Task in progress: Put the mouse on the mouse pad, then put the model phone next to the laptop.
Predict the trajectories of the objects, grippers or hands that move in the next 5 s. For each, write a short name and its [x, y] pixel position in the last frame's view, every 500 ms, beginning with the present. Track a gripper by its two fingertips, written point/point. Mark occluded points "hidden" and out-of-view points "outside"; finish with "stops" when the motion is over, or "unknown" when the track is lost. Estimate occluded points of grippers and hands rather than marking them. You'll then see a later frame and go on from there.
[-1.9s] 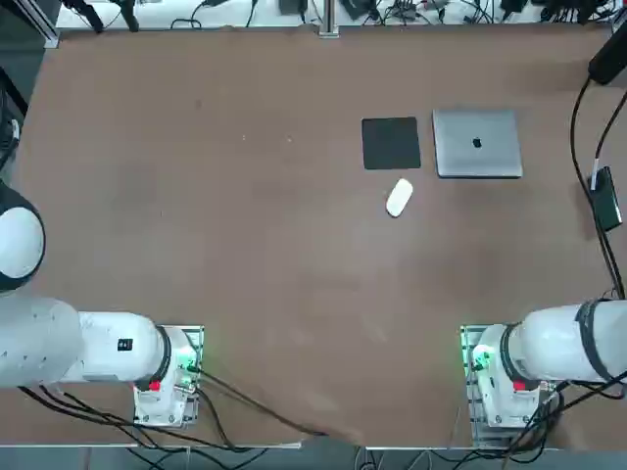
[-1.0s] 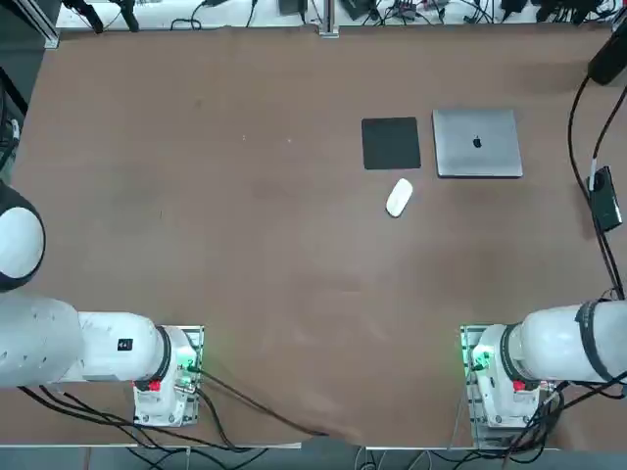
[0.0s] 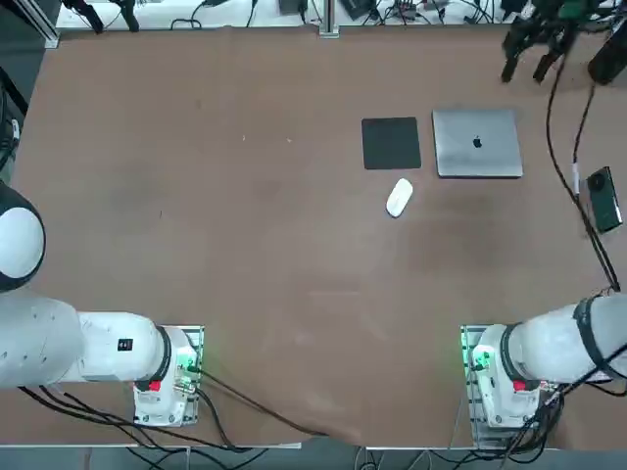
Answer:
right gripper: [506, 80]/[538, 81] [451, 112]/[481, 118] [417, 139]/[442, 153] [399, 160]/[421, 179] [396, 176]/[417, 196] [395, 183]/[415, 204] [394, 184]/[413, 205] [393, 186]/[411, 207] [389, 191]/[408, 210] stops

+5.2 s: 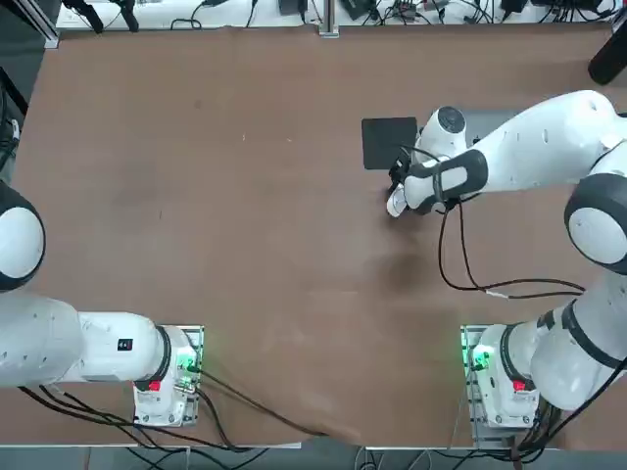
white computer mouse: [399, 197] [393, 186] [405, 146] [409, 126] [403, 133] [399, 133] stops
right gripper: [390, 192]/[406, 205] [385, 179]/[402, 193] [394, 139]/[414, 148] [398, 123]/[419, 125] [392, 131]/[413, 129] [389, 132]/[410, 130] [387, 133]/[409, 131] [384, 127]/[410, 125] [394, 101]/[419, 99] [437, 68]/[465, 69] [494, 76]/[523, 79]

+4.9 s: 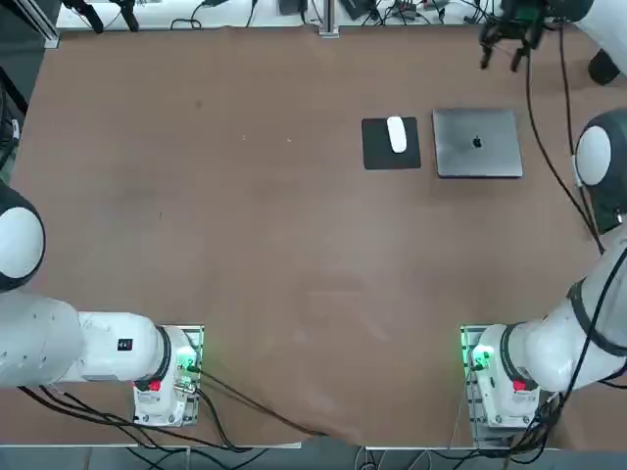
dark green model phone: [604, 199] [604, 199] [604, 199] [604, 199] [604, 199] [604, 199] [605, 198] [607, 197] [596, 184] [572, 158] [547, 130]
right gripper: [484, 68]/[513, 70] [523, 101]/[551, 106] [561, 133]/[588, 142] [600, 166]/[625, 177] [598, 176]/[623, 188] [599, 179]/[625, 190] [597, 186]/[622, 197] [597, 192]/[618, 198] [587, 179]/[605, 185] [565, 157]/[580, 156] [542, 134]/[552, 123]

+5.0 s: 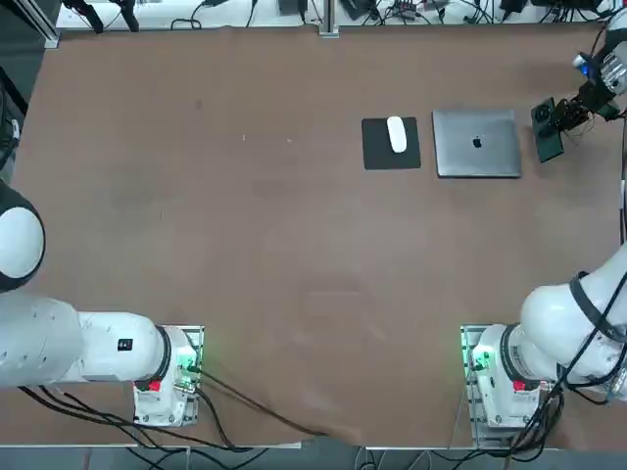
dark green model phone: [547, 130] [543, 133] [541, 137] [538, 142] [537, 145] stops
right gripper: [542, 134]/[552, 123] [537, 137]/[548, 126] [535, 141]/[546, 130] [533, 145]/[543, 134] [539, 144]/[548, 135] [566, 134]/[584, 137] [573, 99]/[593, 101] [544, 58]/[567, 61] [539, 37]/[568, 41] [520, 25]/[555, 26] [519, 39]/[554, 41]

